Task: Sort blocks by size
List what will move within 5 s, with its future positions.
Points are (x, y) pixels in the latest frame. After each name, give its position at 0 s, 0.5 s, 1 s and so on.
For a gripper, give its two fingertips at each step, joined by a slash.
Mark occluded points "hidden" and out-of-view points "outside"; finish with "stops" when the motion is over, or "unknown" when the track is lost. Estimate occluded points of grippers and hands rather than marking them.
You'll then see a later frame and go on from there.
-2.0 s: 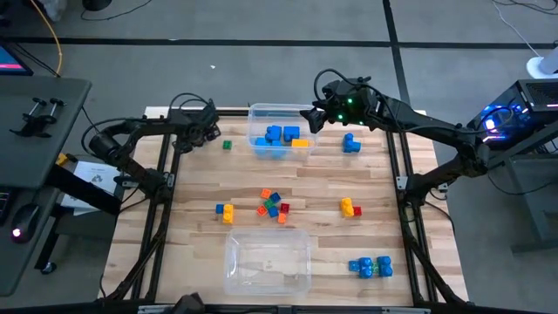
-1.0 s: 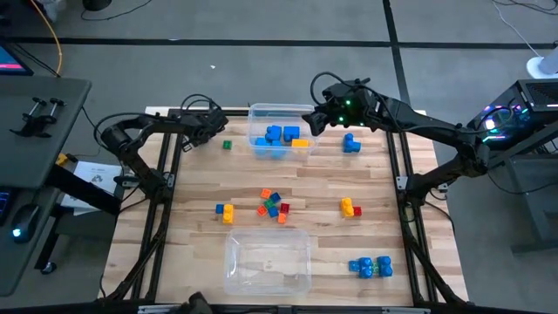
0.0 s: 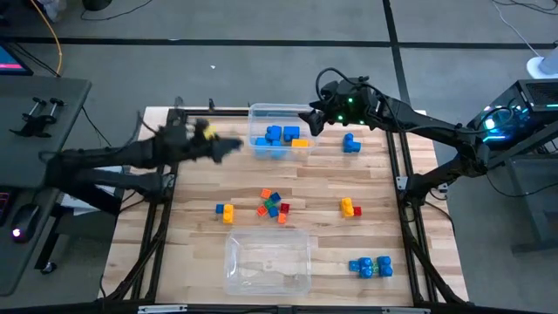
small blue cube: hidden (255, 220) (249, 251) (254, 259) (259, 266) stops
large yellow block: (228, 213) (228, 213) (228, 213) (228, 213) (228, 213) hidden hidden hidden hidden (259, 239) (261, 202)
robot's left gripper: (241, 142)/(243, 144) (260, 220)/(260, 226) (256, 251)/(252, 259) (259, 249)/(254, 265) (218, 190)/(231, 198) (220, 208)/(233, 210) (223, 214)/(236, 216) (231, 215)/(235, 217) (239, 191)/(242, 193) (255, 252)/(253, 260) (257, 193)/(258, 198)
robot's right gripper: (298, 115)/(308, 106) (285, 141)/(289, 130) (283, 176)/(288, 164) (286, 193)/(289, 179) (289, 199)/(293, 183) (289, 196)/(293, 181) stops

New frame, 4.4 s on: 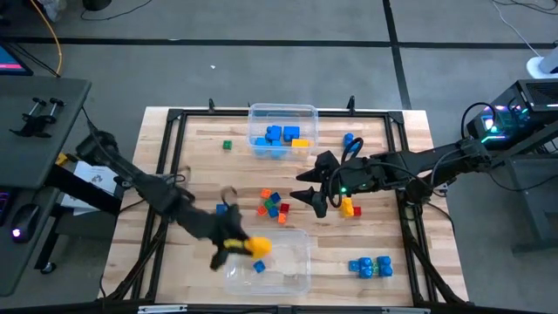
large yellow block: (258, 247) (261, 209) (264, 172) (266, 142) stops
large yellow block: (347, 207) (347, 207) (347, 207) (347, 207) (347, 207) (347, 207) (337, 192) (311, 150) (300, 138) (299, 144) (300, 143)
robot's left gripper: (253, 246)/(252, 252) (259, 220)/(259, 225) (259, 124)/(263, 128) (259, 131)/(268, 145) (248, 140)/(255, 157) (255, 167)/(256, 190) (247, 173)/(248, 197) (224, 147)/(226, 172) (235, 159)/(239, 181) (226, 137)/(236, 151) (237, 141)/(248, 151)
robot's right gripper: (291, 194)/(296, 179) (291, 195)/(297, 180) (289, 189)/(296, 175) (314, 176)/(327, 167) (343, 205)/(358, 202) (338, 203)/(353, 200) (339, 204)/(347, 202) (311, 153)/(317, 151) (287, 121)/(297, 119) (329, 133)/(344, 130) (341, 142)/(355, 141)

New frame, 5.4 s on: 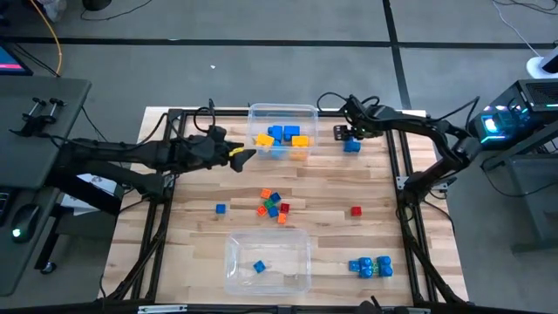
large blue block: (348, 143) (344, 134) (340, 127) hidden (284, 140) stops
large blue block: (385, 266) (385, 266) (385, 266) (385, 266) (385, 266) (385, 266) hidden (385, 266) (385, 266) (368, 234) (306, 140)
robot's left gripper: (244, 144)/(255, 150) (248, 140)/(258, 148) (227, 111)/(234, 121) (224, 121)/(233, 131) (230, 124)/(238, 135) (230, 129)/(238, 141) (231, 130)/(239, 142) (233, 130)/(240, 142) (233, 130)/(240, 141) (232, 129)/(240, 140) (231, 126)/(239, 136)
robot's right gripper: (344, 137)/(357, 135) (342, 139)/(352, 138) (331, 108)/(338, 108) (291, 121)/(297, 119) (283, 130)/(297, 121) (346, 243)/(354, 225) (381, 276)/(401, 270) (375, 266)/(394, 263) (380, 264)/(388, 262) (362, 229)/(369, 227) (304, 124)/(309, 123)

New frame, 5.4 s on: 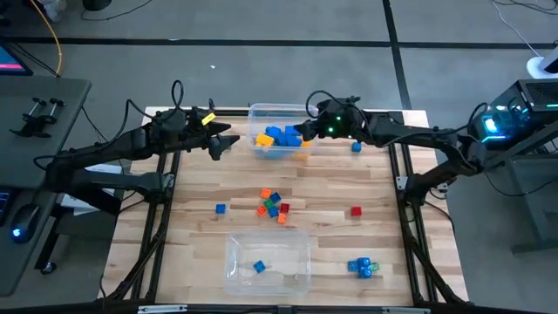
large blue block: (364, 268) (364, 268) (364, 268) (364, 268) (365, 268) (365, 268) (340, 210) (303, 133) (295, 124) (293, 131) (293, 133)
robot's left gripper: (231, 126)/(239, 136) (231, 127)/(239, 136) (233, 130)/(240, 140) (232, 130)/(240, 141) (232, 130)/(239, 140) (232, 130)/(239, 140) (232, 129)/(239, 139) (238, 133)/(246, 142) (239, 127)/(247, 136) (212, 130)/(224, 141) (224, 137)/(222, 152)
robot's right gripper: (294, 126)/(303, 124) (324, 193)/(334, 188) (362, 253)/(378, 253) (360, 257)/(376, 258) (357, 263)/(372, 263) (362, 263)/(369, 263) (345, 213)/(350, 212) (300, 121)/(304, 120) (293, 113)/(303, 111) (288, 103)/(297, 98) (288, 122)/(297, 115)

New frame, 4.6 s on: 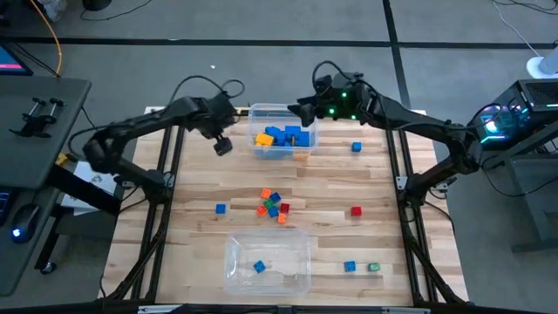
small green cube: hidden hidden hidden hidden hidden (235, 153) (230, 219) (261, 244) (292, 254) stops
robot's left gripper: (217, 131)/(225, 145) (226, 138)/(223, 153) (228, 139)/(226, 153) (228, 145)/(228, 150) (220, 138)/(220, 143) (235, 145)/(236, 150) (234, 219)/(231, 226) (245, 237)/(239, 249) (219, 196)/(216, 210) (220, 194)/(220, 207) (222, 203)/(221, 215)
robot's right gripper: (288, 108)/(297, 102) (288, 123)/(297, 116) stops

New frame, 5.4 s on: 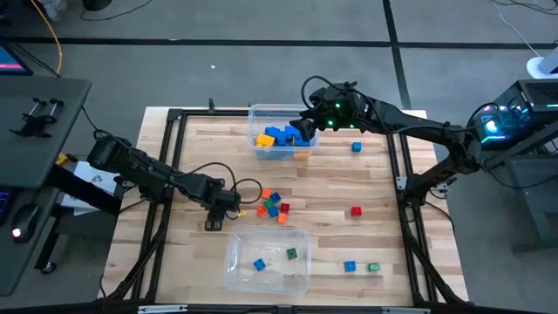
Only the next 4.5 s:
small blue cube: hidden hidden (260, 229) (267, 239) (271, 244) stops
small red cube: (356, 211) (356, 211) (356, 211) (356, 211) hidden hidden (356, 211) (345, 210) (318, 208) (287, 243)
robot's left gripper: (221, 206)/(221, 215) (226, 190)/(226, 195) (259, 218)/(256, 224) (267, 236)/(266, 249) (267, 221)/(263, 238) (228, 194)/(225, 209) (230, 193)/(227, 205) (231, 175)/(229, 186) stops
robot's right gripper: (290, 123)/(299, 115) (287, 135)/(295, 127) (309, 208)/(318, 198) (360, 223)/(373, 212) (358, 223)/(365, 209) (359, 215)/(359, 200) (354, 220)/(354, 205) (358, 216)/(357, 204) (335, 207)/(336, 199) (288, 255)/(286, 242)

